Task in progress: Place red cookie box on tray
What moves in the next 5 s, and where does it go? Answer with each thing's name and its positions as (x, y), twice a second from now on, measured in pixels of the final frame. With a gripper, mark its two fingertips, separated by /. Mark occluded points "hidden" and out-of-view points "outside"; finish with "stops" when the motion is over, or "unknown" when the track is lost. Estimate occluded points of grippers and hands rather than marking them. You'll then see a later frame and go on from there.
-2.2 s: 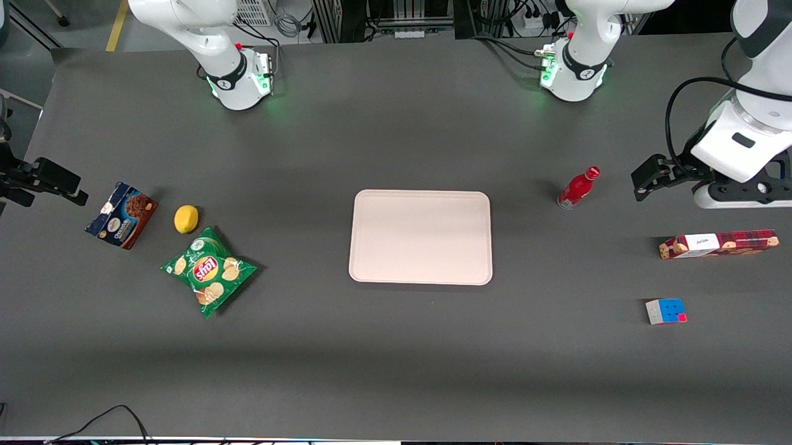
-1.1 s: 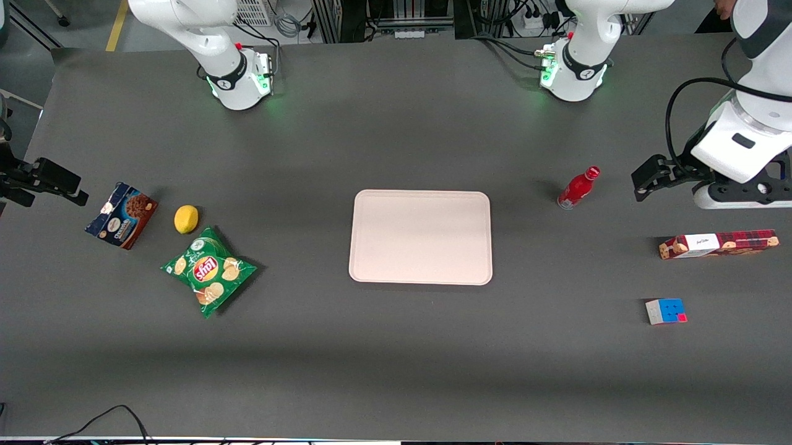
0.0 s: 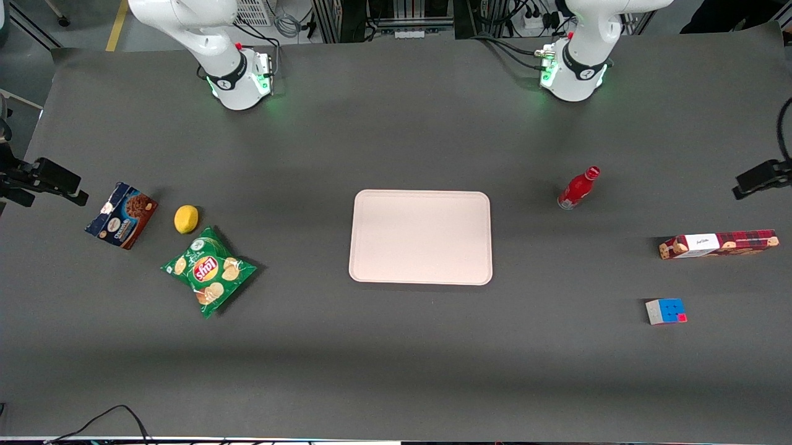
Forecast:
gripper: (734, 195)/(788, 188) (785, 182)/outside outside (784, 190)/outside (745, 199)/(757, 237) (716, 217)/(729, 251) (717, 229)/(731, 263) (725, 227)/(739, 259) (721, 230)/(734, 261) (715, 237)/(725, 258) (719, 247)/(725, 260)

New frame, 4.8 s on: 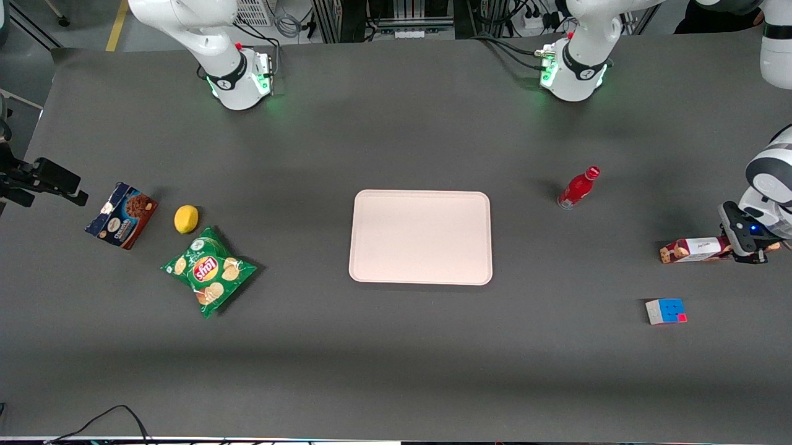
red cookie box: (720, 248) (740, 260) (780, 248) (775, 233) (697, 232) (606, 225) (539, 214) (494, 215) (479, 225) (473, 232) (473, 235)
gripper: (716, 242)/(722, 255) (734, 258)/(742, 272) outside (790, 220)/outside (696, 218)/(710, 233) (597, 210)/(614, 220) (526, 203)/(545, 204) (478, 206)/(494, 206) (469, 218)/(483, 218) (463, 227)/(476, 227) (466, 231)/(479, 231)

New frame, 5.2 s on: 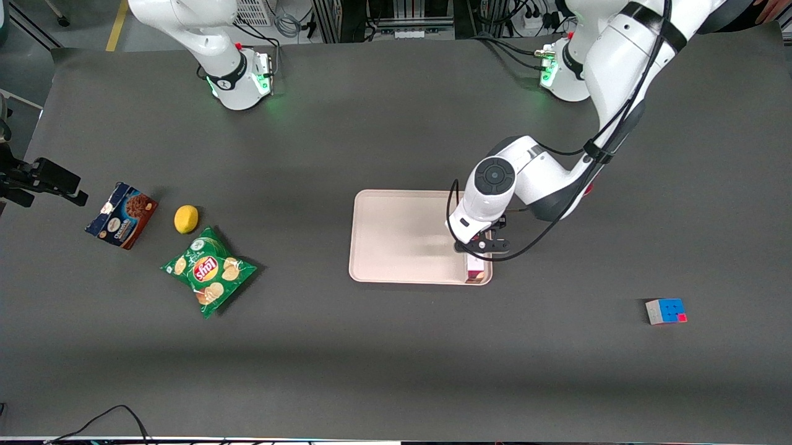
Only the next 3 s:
gripper: (465, 231)/(481, 231) (457, 231)/(490, 231) (457, 235)/(491, 234) (471, 227)/(510, 228) (559, 180)/(609, 186) (645, 163)/(701, 164) (631, 212)/(682, 214)

